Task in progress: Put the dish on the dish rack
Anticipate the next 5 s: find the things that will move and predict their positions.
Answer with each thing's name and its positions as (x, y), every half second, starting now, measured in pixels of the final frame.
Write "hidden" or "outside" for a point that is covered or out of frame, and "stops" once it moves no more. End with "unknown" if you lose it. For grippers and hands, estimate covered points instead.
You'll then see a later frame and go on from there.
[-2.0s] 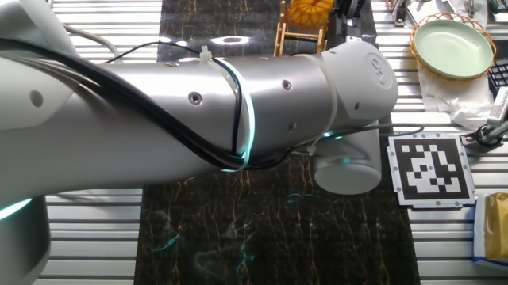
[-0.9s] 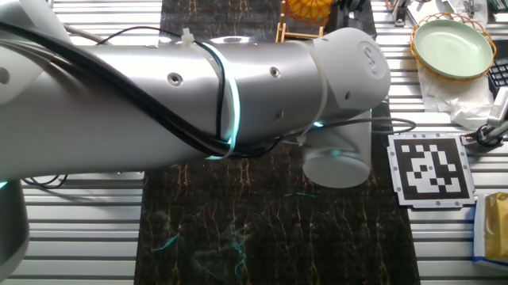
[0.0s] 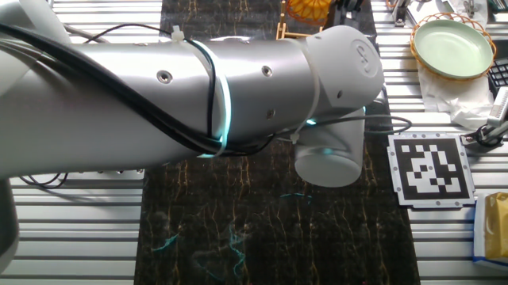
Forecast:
orange woven dish: (307, 6) (308, 6) (318, 5) (331, 4) (342, 4) (344, 4) hidden hidden (335, 7) (337, 9) (339, 10)

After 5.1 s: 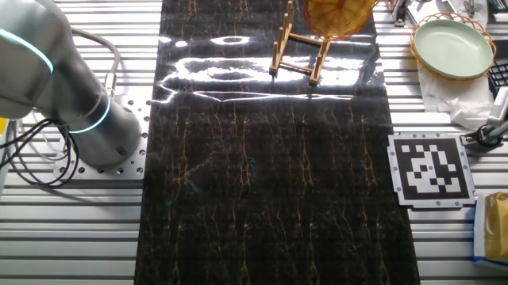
orange woven dish: (340, 10) (345, 6) (343, 4) (342, 4) (342, 7) (341, 10) (345, 12) (335, 12) (320, 10) (316, 8) (322, 7)

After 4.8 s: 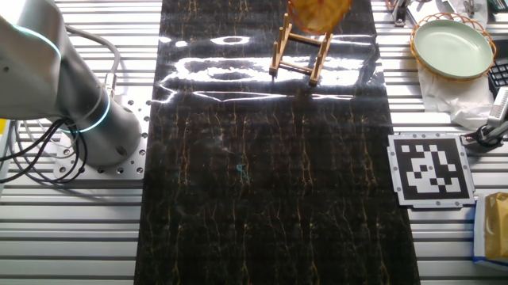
orange woven dish: (319, 7) (326, 8) hidden hidden (327, 1) (328, 0) (324, 0) (326, 0) (321, 0) stops

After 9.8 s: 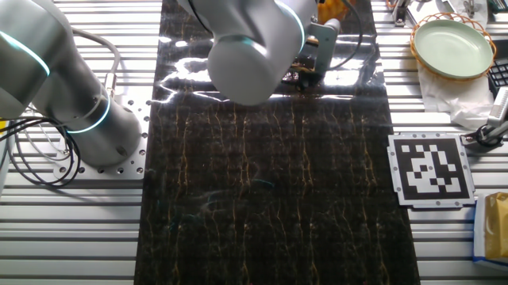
orange woven dish: (322, 3) (326, 4) (329, 4) (331, 6) (332, 7) (333, 8) (332, 8) (328, 8) stops

